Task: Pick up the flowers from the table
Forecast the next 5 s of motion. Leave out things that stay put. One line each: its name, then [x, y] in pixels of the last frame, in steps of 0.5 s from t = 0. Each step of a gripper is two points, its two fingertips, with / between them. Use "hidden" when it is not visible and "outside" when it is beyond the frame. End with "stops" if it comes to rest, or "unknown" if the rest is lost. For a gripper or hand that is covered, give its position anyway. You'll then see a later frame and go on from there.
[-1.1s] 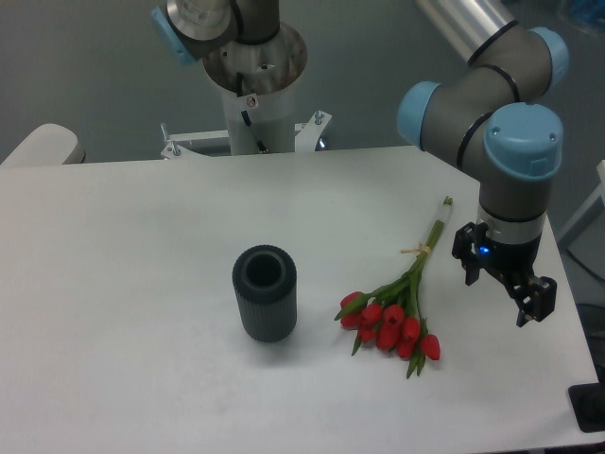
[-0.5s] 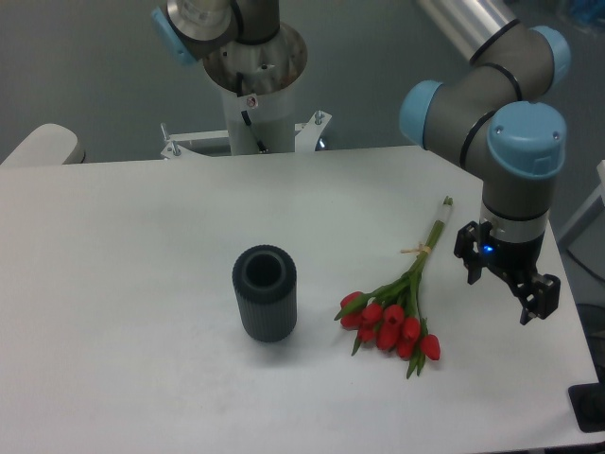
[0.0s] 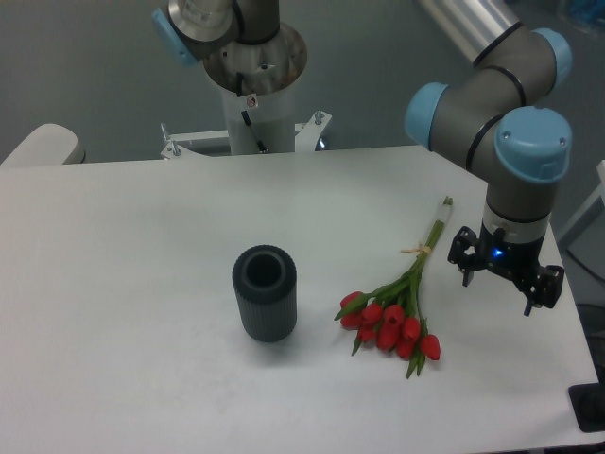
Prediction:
red tulip bouquet: [397, 310] [397, 310] [397, 310] [397, 310] [397, 310] [397, 310] [397, 310] [396, 309] [402, 314] [414, 319] [425, 323]
gripper: [525, 308]/[469, 282] [505, 294]/[451, 272] [466, 288]/[417, 267] [435, 278]/[389, 257] [433, 285]/[388, 265] [423, 294]/[380, 272] [416, 295]/[389, 281] [410, 292]/[404, 289] [418, 299]/[413, 297] [434, 301]/[429, 299] [444, 312]/[438, 310]

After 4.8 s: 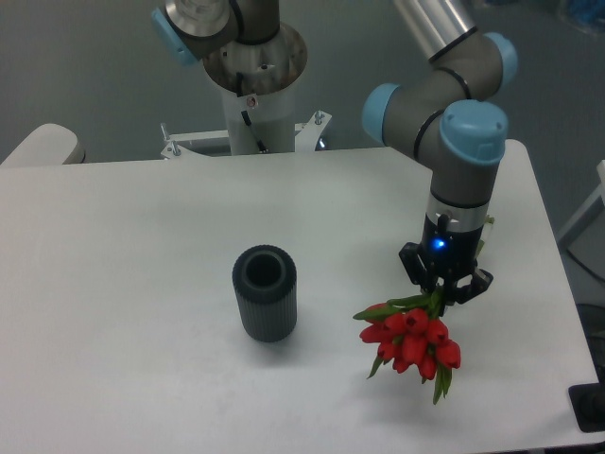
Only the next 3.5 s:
red tulip bouquet: [421, 321] [431, 325] [445, 315] [452, 308] [452, 310] [448, 312] [445, 314] [442, 314]
gripper: [439, 309]/[433, 307] [446, 319]/[439, 316] [449, 323]/[442, 320] [455, 320]/[448, 316] [450, 326]/[443, 322] [447, 327]/[440, 323] [443, 330]/[436, 326] [440, 330]/[434, 326]

